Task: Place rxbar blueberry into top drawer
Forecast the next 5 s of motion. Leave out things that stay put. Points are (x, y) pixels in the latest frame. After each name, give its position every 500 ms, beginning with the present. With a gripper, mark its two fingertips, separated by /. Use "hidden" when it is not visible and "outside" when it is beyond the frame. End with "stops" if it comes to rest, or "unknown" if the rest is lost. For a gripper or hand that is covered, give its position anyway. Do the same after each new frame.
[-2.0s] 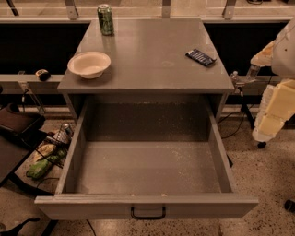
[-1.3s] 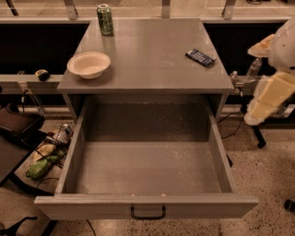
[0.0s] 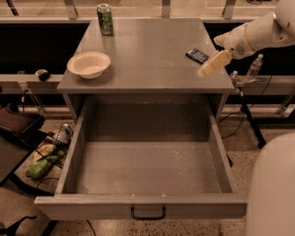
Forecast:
robot gripper: (200, 74)/(215, 40) (198, 58)/(222, 30) (194, 55)/(220, 30) (188, 61)/(213, 35) (188, 67)/(210, 40) (189, 74)/(209, 46) (190, 74)/(209, 46) (187, 63)/(208, 38) (185, 58)/(205, 33) (184, 58)/(203, 33) (183, 63)/(202, 39)

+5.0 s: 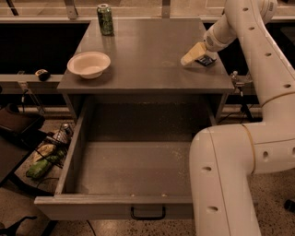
dark blue rxbar blueberry bar: (201, 58) (201, 58) (198, 58) (194, 58) (192, 58) (193, 55) (194, 47) (202, 54) (203, 54) (204, 53) (205, 53)
robot gripper: (183, 63)/(202, 39) (182, 67)/(201, 44) (184, 67)/(199, 49) (189, 64)/(196, 54) (190, 63)/(195, 55) (190, 60)/(196, 53) (192, 52)/(197, 45) (202, 58)/(207, 51) (203, 58)/(208, 51) (203, 56)/(209, 50) (202, 55)/(210, 50)

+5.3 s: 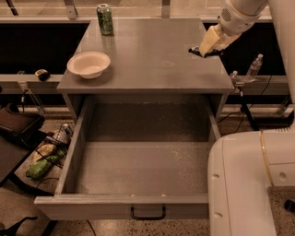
dark blue rxbar blueberry bar: (206, 52) (213, 53) (220, 54) (229, 54) (236, 56) (235, 67) (228, 75) (241, 110) (255, 146) (223, 156) (191, 165)
robot gripper: (202, 54)/(210, 49) (208, 55)/(217, 50) (214, 55)/(225, 50) (222, 55)/(233, 50) (231, 56)/(242, 52) (230, 67)/(240, 63) (224, 76)/(234, 72) (237, 112)/(246, 107) (251, 147)/(259, 142) (223, 160)/(229, 153) (195, 174)/(200, 163)

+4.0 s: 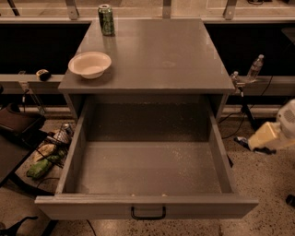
dark blue rxbar blueberry bar: (255, 146) (223, 156) (191, 165) (166, 169) (156, 161) (151, 158) (155, 166) (159, 174) (160, 177) stops
robot gripper: (251, 147)/(259, 142) (223, 160)/(229, 153) (195, 174)/(200, 163) (173, 179)/(177, 167) (162, 170)/(166, 159) (153, 165)/(160, 152) (150, 168)/(163, 149) (147, 172)/(166, 147) (146, 173)/(167, 146) (142, 151)/(166, 122) (136, 113)/(167, 86)

